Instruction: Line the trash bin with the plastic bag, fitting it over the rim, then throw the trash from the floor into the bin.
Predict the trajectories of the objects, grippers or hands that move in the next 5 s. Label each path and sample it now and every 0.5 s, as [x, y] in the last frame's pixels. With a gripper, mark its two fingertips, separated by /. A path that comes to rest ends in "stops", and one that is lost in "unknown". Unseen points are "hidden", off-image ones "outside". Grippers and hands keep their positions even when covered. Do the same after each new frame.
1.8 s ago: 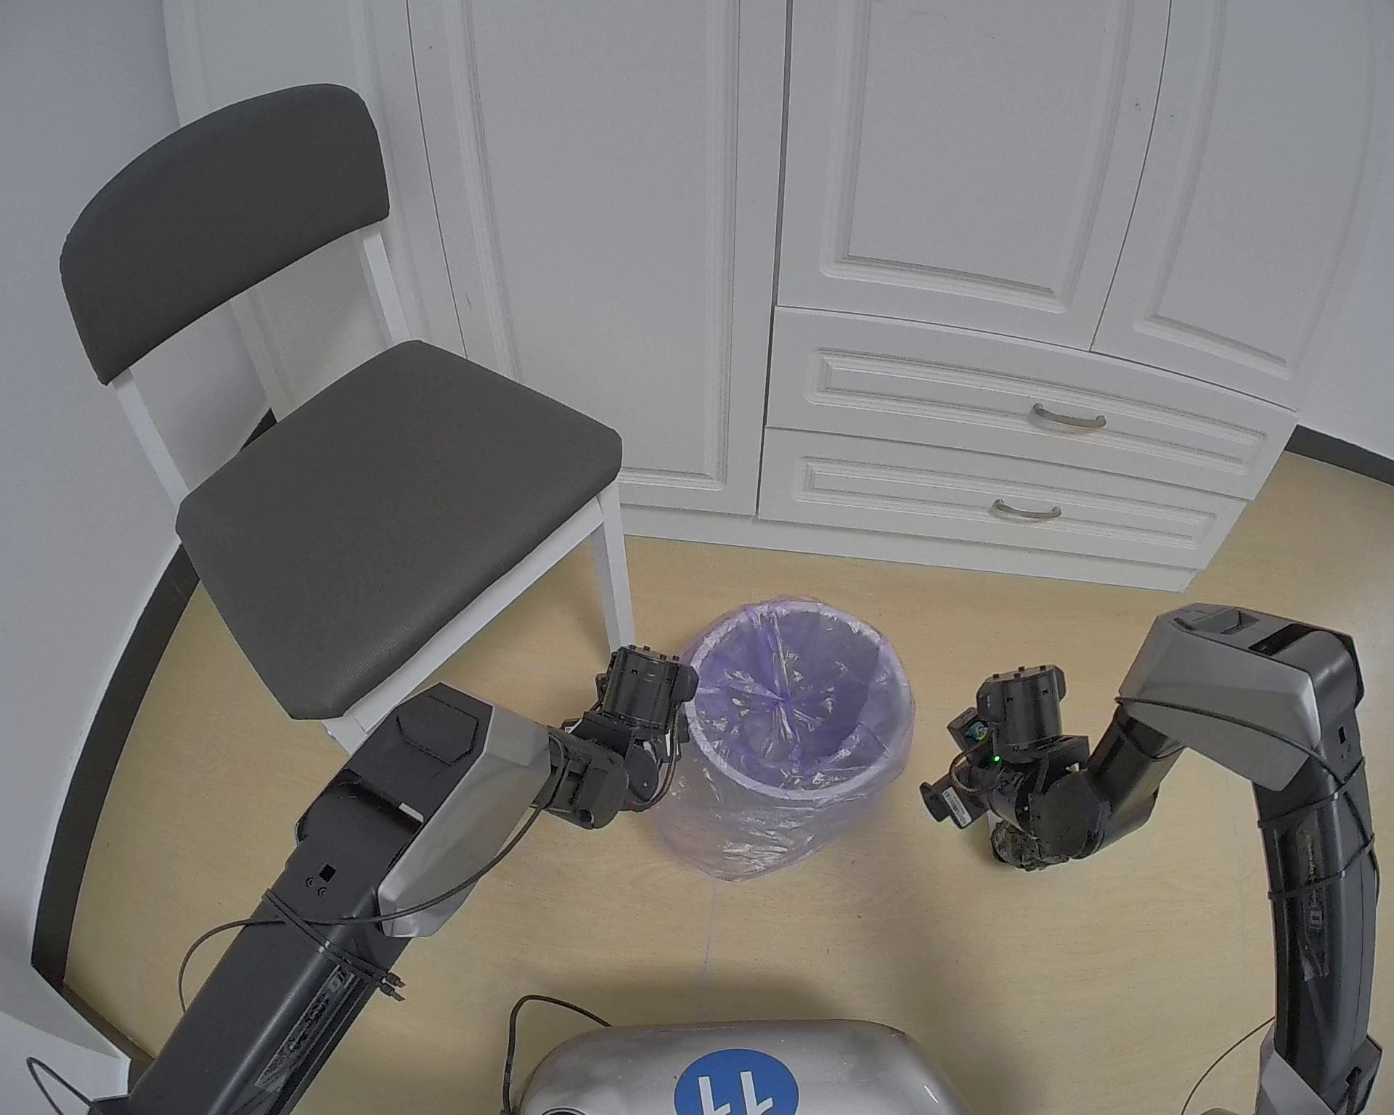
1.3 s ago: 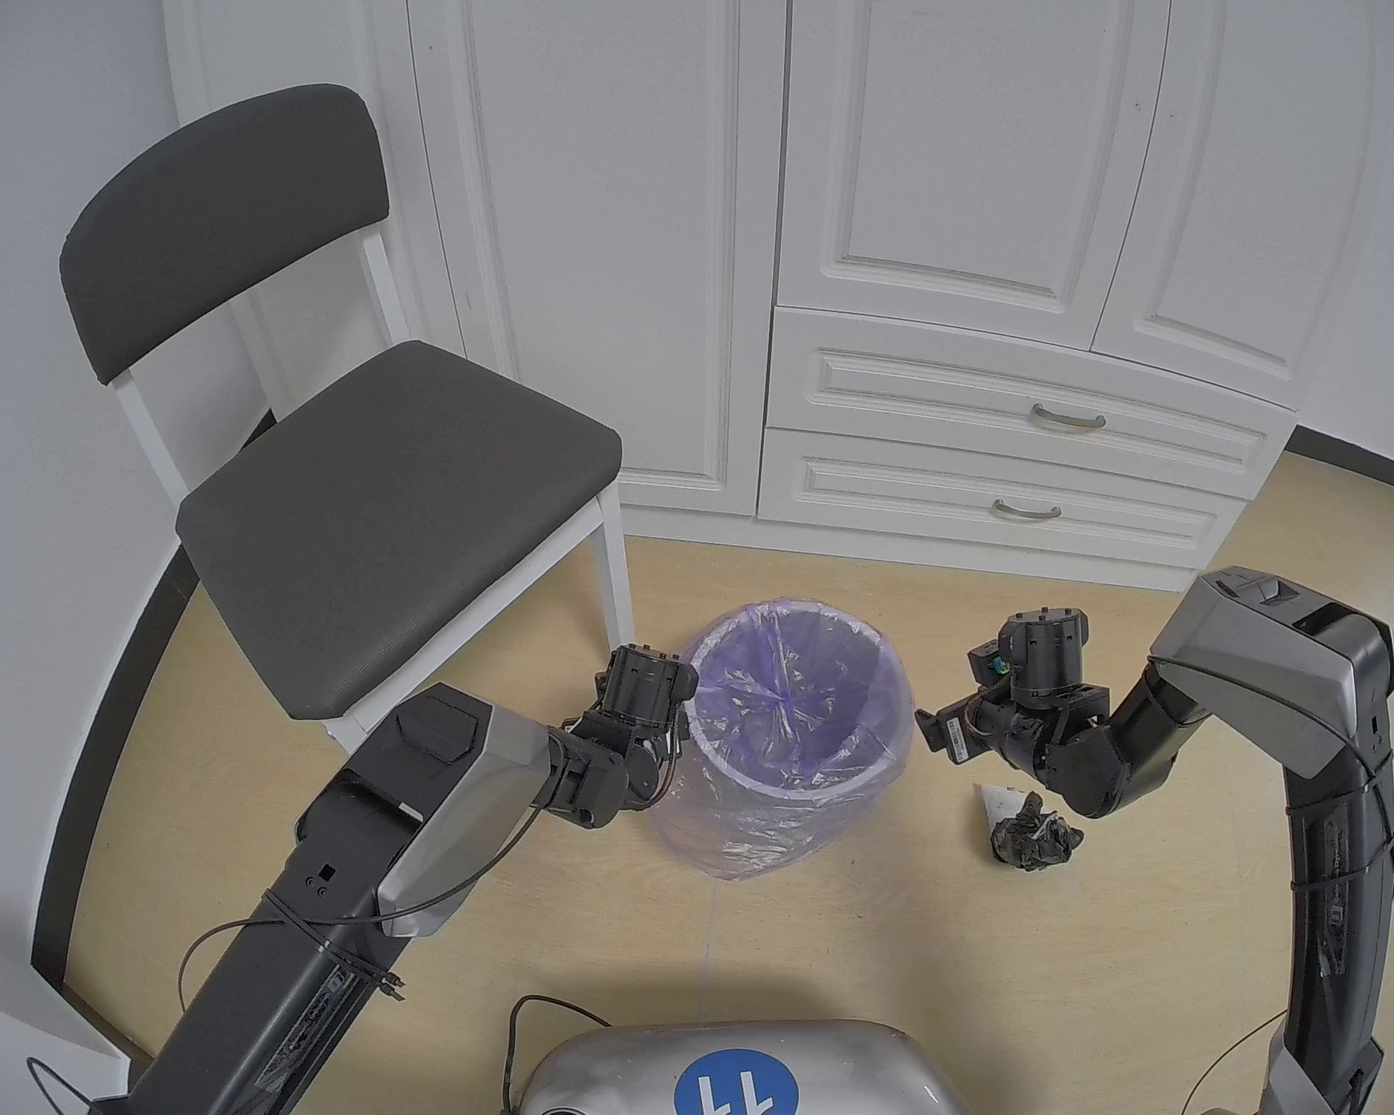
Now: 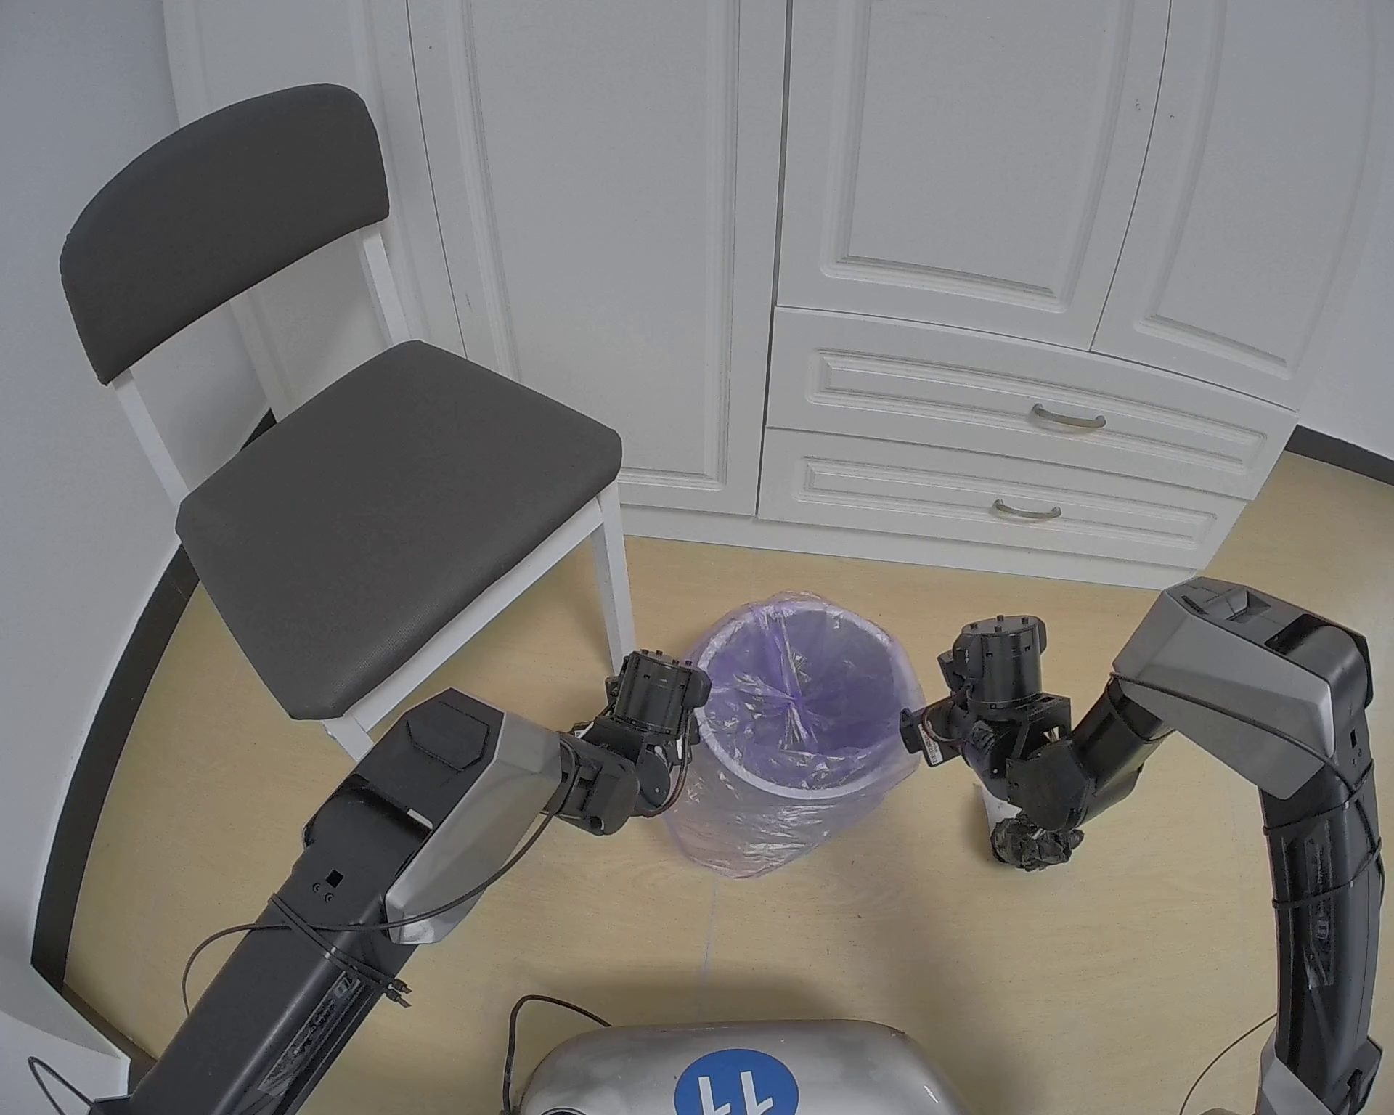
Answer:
robot's left gripper: [588, 728]/[675, 716] [585, 724]/[673, 711] [589, 729]/[677, 718] [574, 730]/[661, 724] [565, 741]/[654, 736] [548, 762]/[643, 760] [570, 736]/[672, 732] [570, 713]/[676, 707] stops
robot's right gripper: [912, 712]/[997, 672] [928, 729]/[1009, 685] [929, 749]/[1006, 706] [928, 775]/[1004, 734] [936, 749]/[1015, 710] [880, 705]/[965, 662] [795, 685]/[879, 639] [793, 776]/[873, 721] [762, 822]/[842, 757] [759, 701]/[846, 652] [765, 714]/[848, 677]

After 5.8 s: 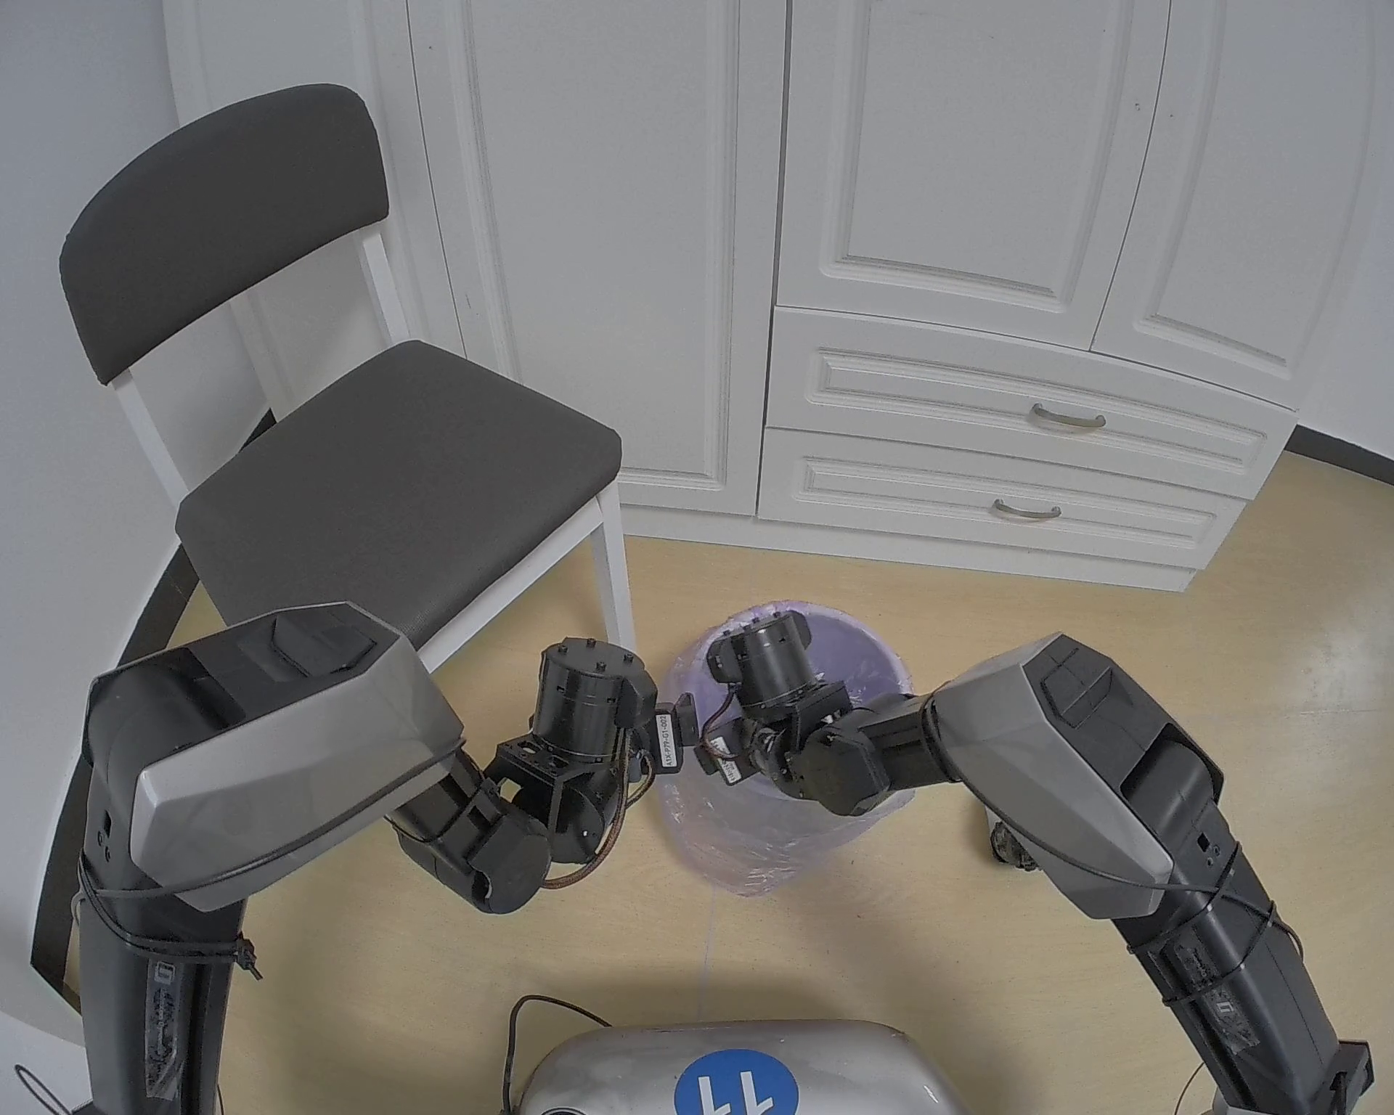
robot's left gripper: [576, 704]/[684, 697] [576, 706]/[683, 699] [576, 707]/[684, 701] [576, 707]/[684, 700] [576, 706]/[684, 699] [576, 705]/[684, 698] [576, 711]/[685, 705] [586, 723]/[701, 730] [569, 687]/[703, 730] [541, 675]/[683, 726] [536, 675]/[679, 728]
robot's right gripper: [709, 740]/[794, 694] [714, 752]/[798, 705] [720, 761]/[803, 714] [701, 765]/[786, 713] [717, 773]/[798, 719] [752, 779]/[826, 722] [763, 798]/[839, 737] [852, 776]/[950, 707] [1004, 681]/[1113, 634] [1054, 735]/[1158, 677] [1057, 724]/[1146, 696]

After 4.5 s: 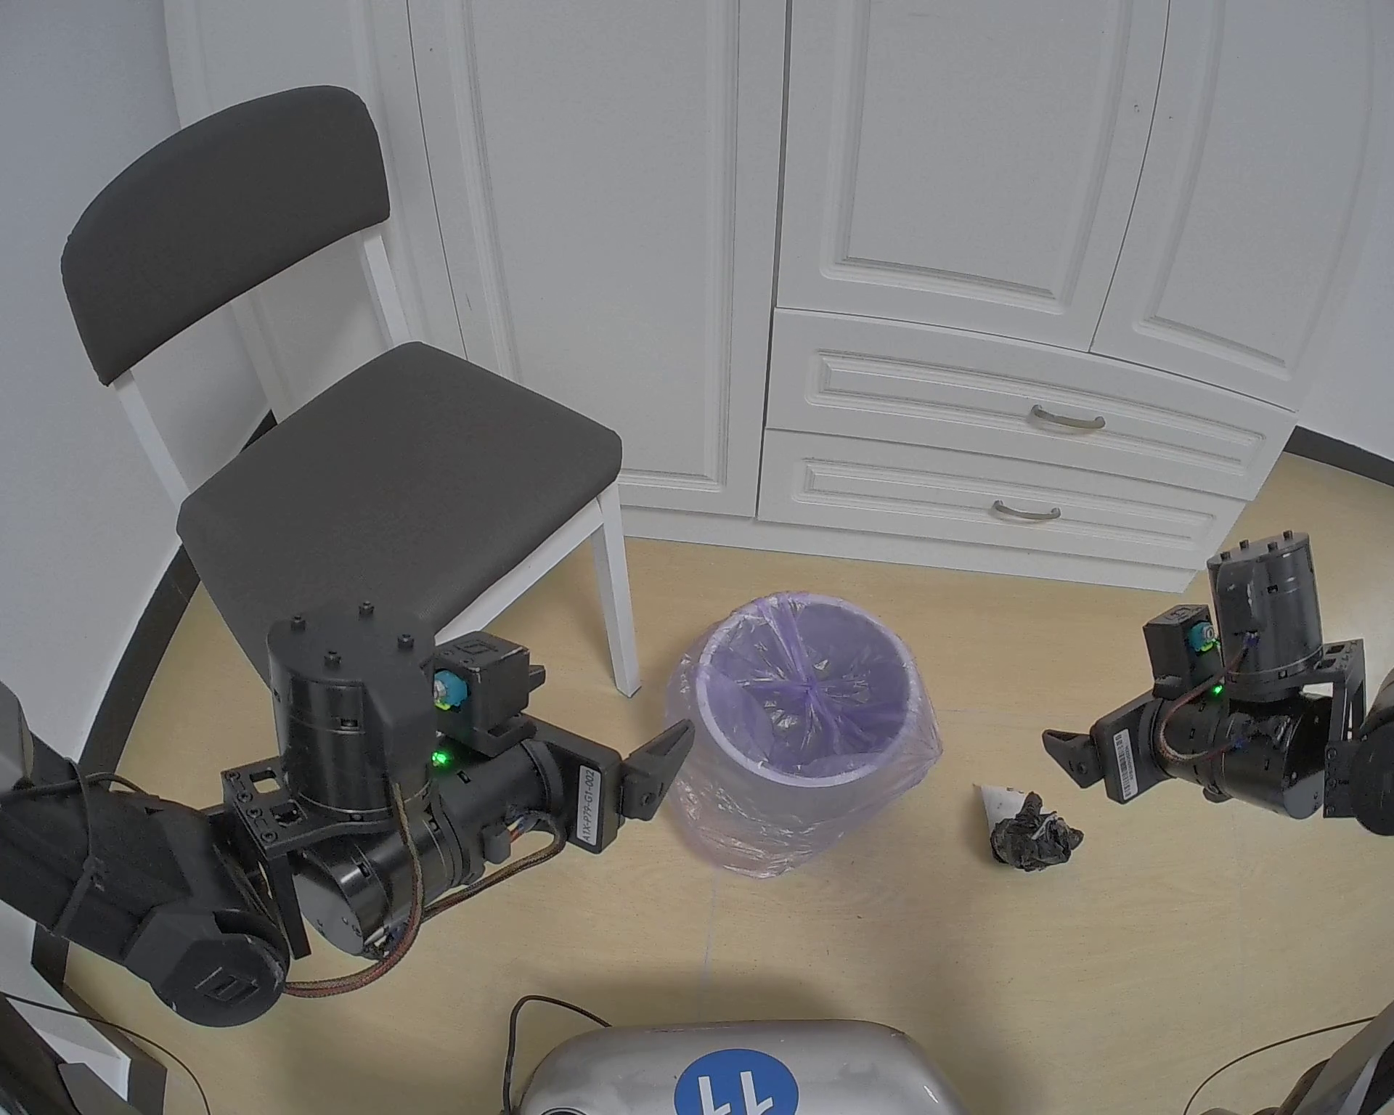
crumpled black and white trash: [1028, 830] [1028, 830] [1028, 830] [1028, 830] [1028, 830] [1028, 830] [1026, 830] [1021, 830] [1012, 807] [998, 751] [1033, 632]
robot's left gripper: [541, 675]/[683, 726] [536, 675]/[679, 728] [541, 681]/[683, 735] [559, 697]/[704, 758] [574, 709]/[719, 774] [580, 718]/[725, 786] [584, 725]/[728, 794] [584, 728]/[728, 797] [586, 733]/[731, 805] [567, 707]/[716, 784] [504, 635]/[664, 712]
robot's right gripper: [1054, 735]/[1158, 677] [1057, 724]/[1146, 696] [1026, 762]/[1103, 761] [1017, 760]/[1088, 773] [1001, 803]/[1072, 809] [1005, 825]/[1076, 826] [1015, 829]/[1067, 828] [1041, 828]/[1045, 828] [1034, 814]/[1038, 815] [1012, 767]/[1016, 766] [1061, 650]/[1066, 648]

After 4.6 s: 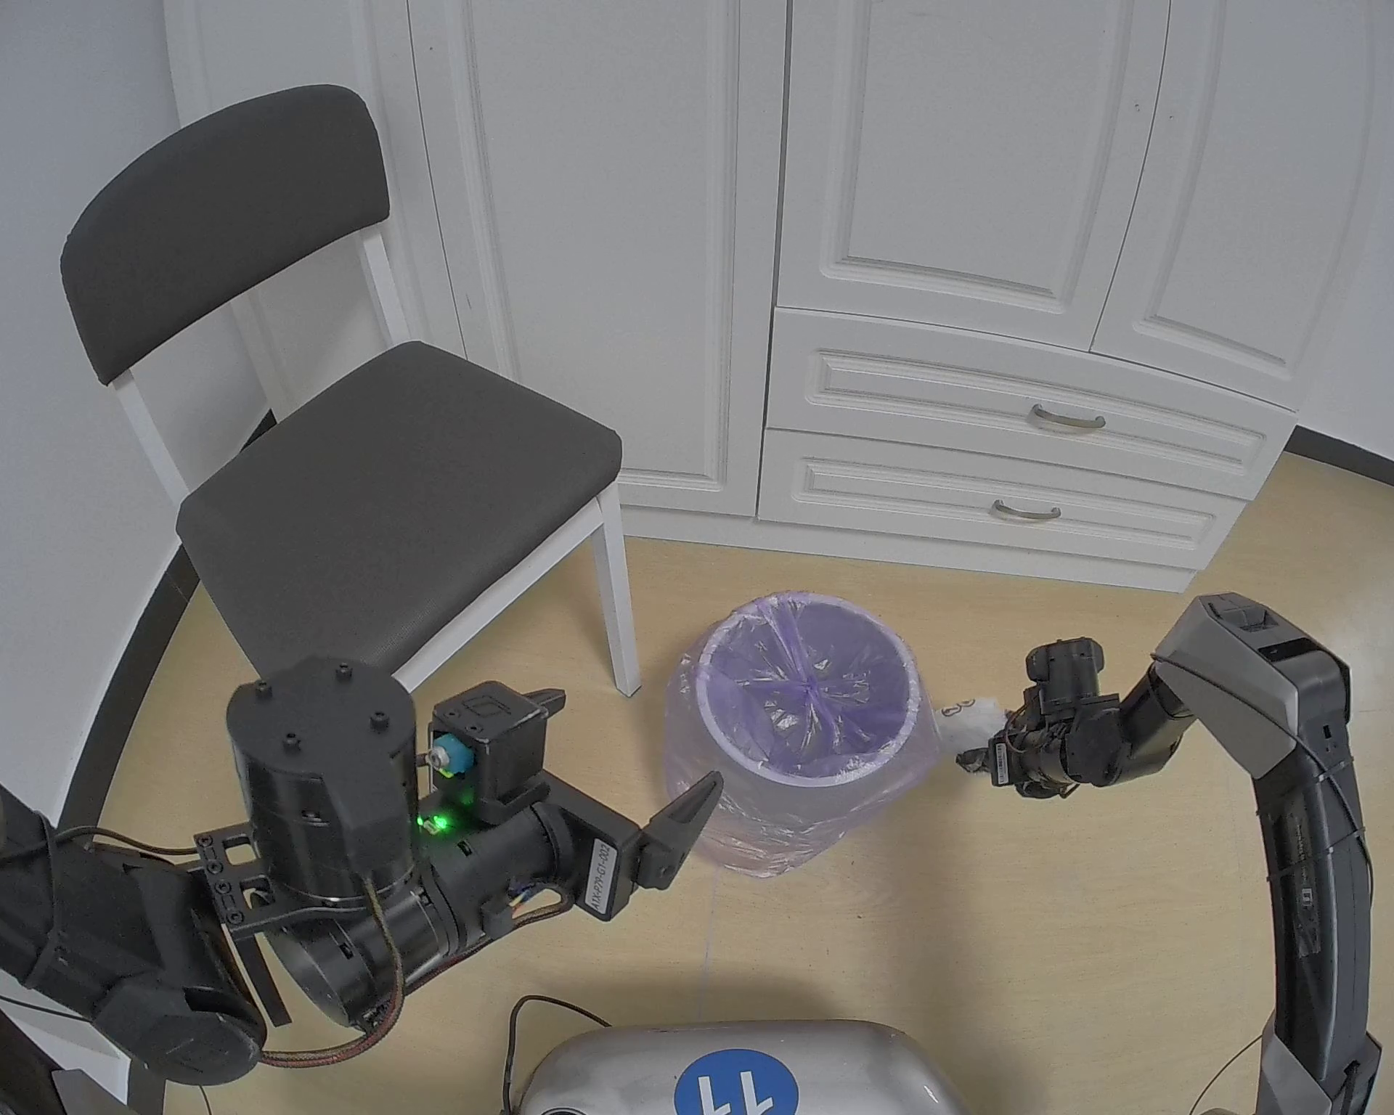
crumpled black and white trash: [995, 738] [1042, 605] [1089, 473] [984, 487] [903, 553] [865, 601] [835, 641] [820, 674] [812, 703] [808, 682] [804, 690]
robot's left gripper: [560, 699]/[711, 778] [475, 610]/[634, 687] [394, 521]/[559, 590] [328, 470]/[488, 521] [235, 397]/[379, 416] [225, 387]/[356, 403] [222, 393]/[351, 409] [225, 398]/[355, 416] [221, 393]/[351, 409] [227, 400]/[357, 417] [231, 403]/[361, 421]
robot's right gripper: [1016, 755]/[1020, 754] [1078, 627]/[1083, 624] [1147, 523]/[1153, 520] [1069, 516]/[1074, 512] [964, 550]/[967, 543] [887, 624]/[889, 618] [873, 640]/[875, 634] [876, 695]/[877, 689] [867, 704]/[868, 698] [857, 680]/[858, 675] [851, 691]/[852, 686]

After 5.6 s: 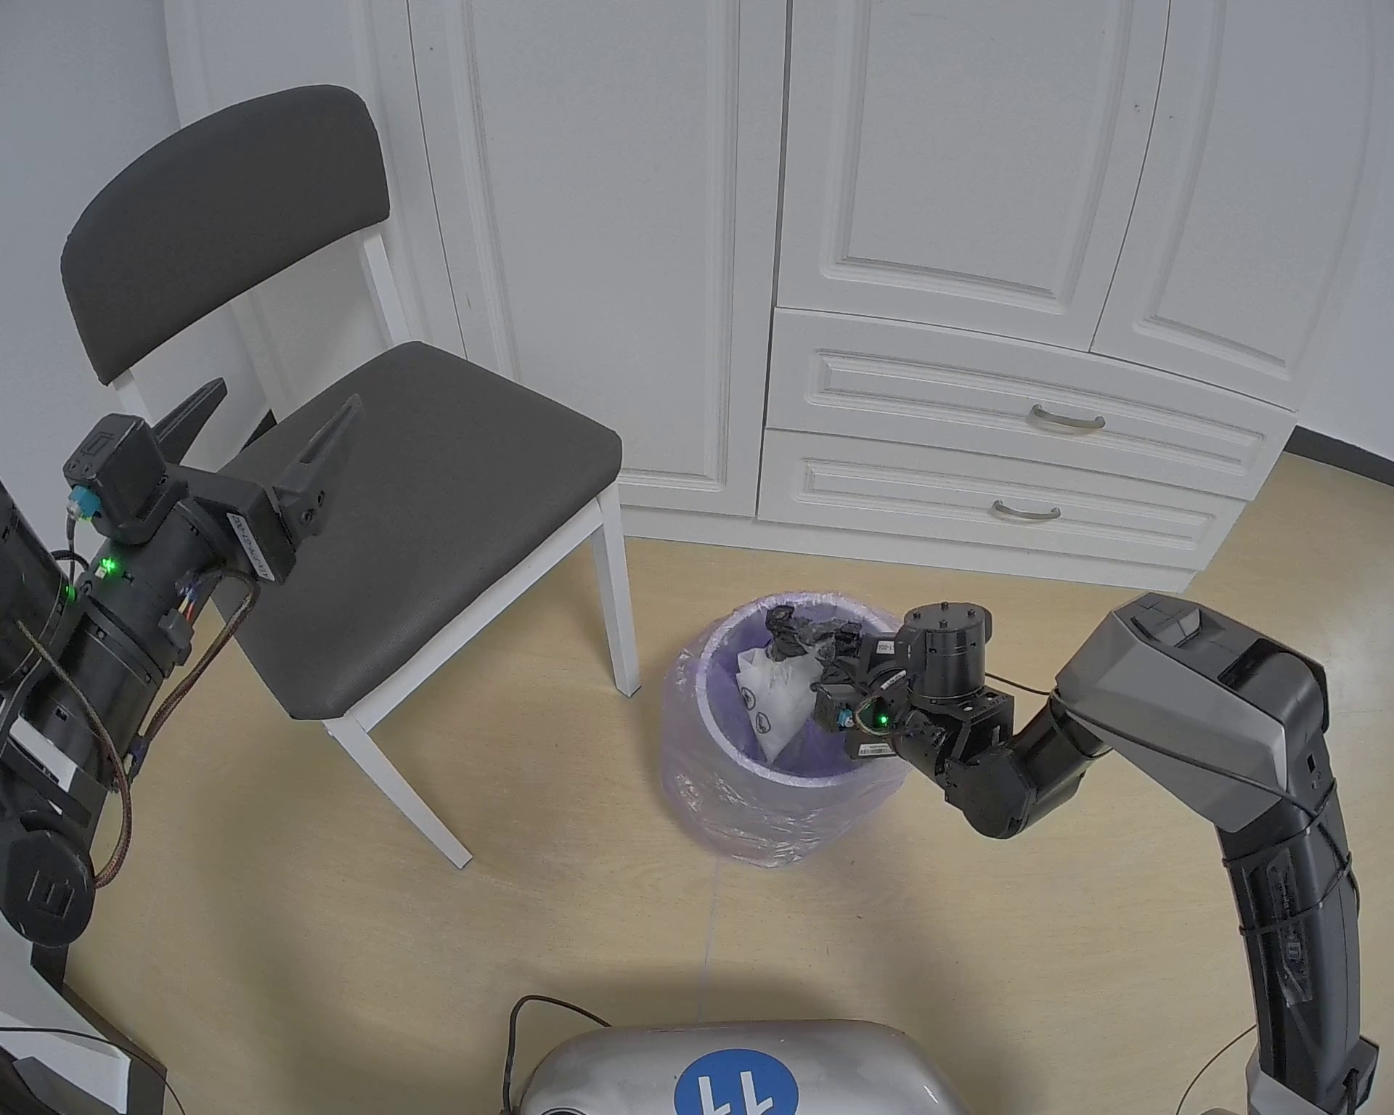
crumpled black and white trash: [791, 677] [791, 655] [784, 681] [781, 701] [791, 692] [806, 677] [813, 689] [819, 700] stops
robot's left gripper: [220, 389]/[350, 404] [223, 389]/[354, 406] [221, 390]/[351, 406] [224, 393]/[355, 409] [224, 393]/[354, 409] [222, 393]/[353, 410] [220, 391]/[351, 407] [220, 391]/[351, 407] [240, 403]/[372, 424] [287, 453]/[417, 481] [298, 547]/[420, 555]
robot's right gripper: [841, 669]/[842, 663] [840, 641]/[840, 635] [820, 684]/[819, 678] [827, 719]/[826, 714] [836, 686]/[835, 681] [855, 643]/[854, 637] [859, 636]/[857, 619] [856, 670]/[845, 570] [870, 664]/[904, 565] [940, 602]/[1038, 566] [1018, 631]/[1110, 654]

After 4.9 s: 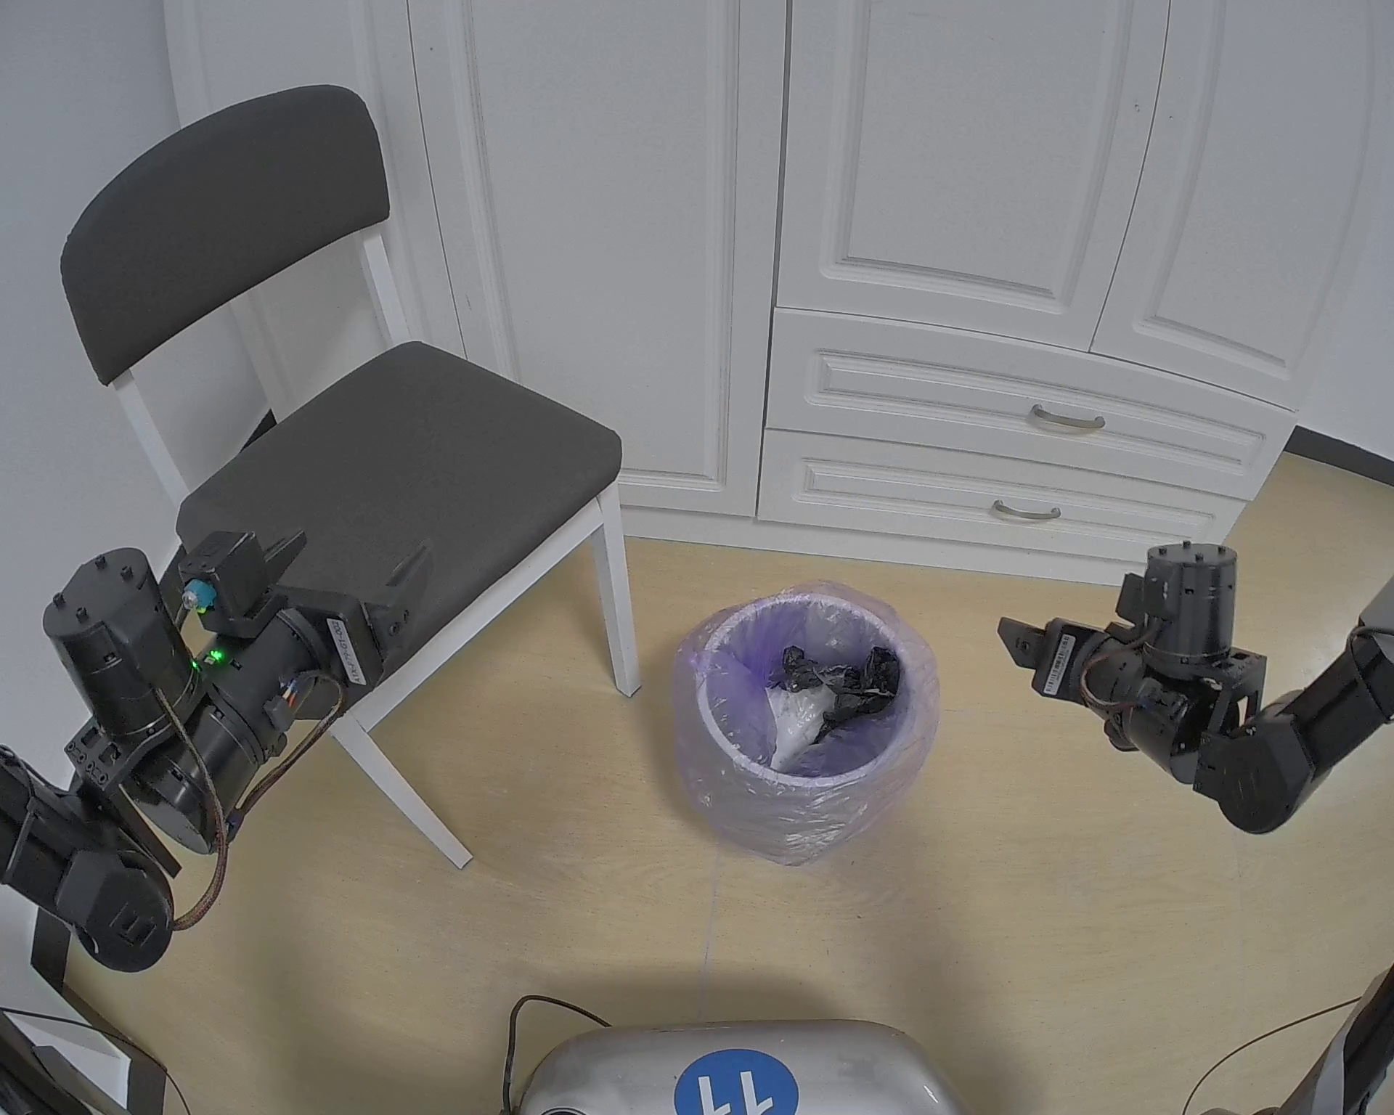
robot's left gripper: [301, 539]/[424, 548] [240, 579]/[363, 586] [146, 572]/[263, 576] [31, 588]/[126, 581] outside/[50, 634] outside outside outside [9, 918]/[89, 931] [34, 924]/[120, 952] [59, 934]/[158, 983]
robot's right gripper: [1009, 625]/[1101, 647] [1068, 602]/[1164, 618] [1205, 511]/[1298, 524] [1348, 548]/outside outside outside outside outside [1340, 907]/outside [1303, 944]/[1373, 894] [1294, 954]/[1371, 898]

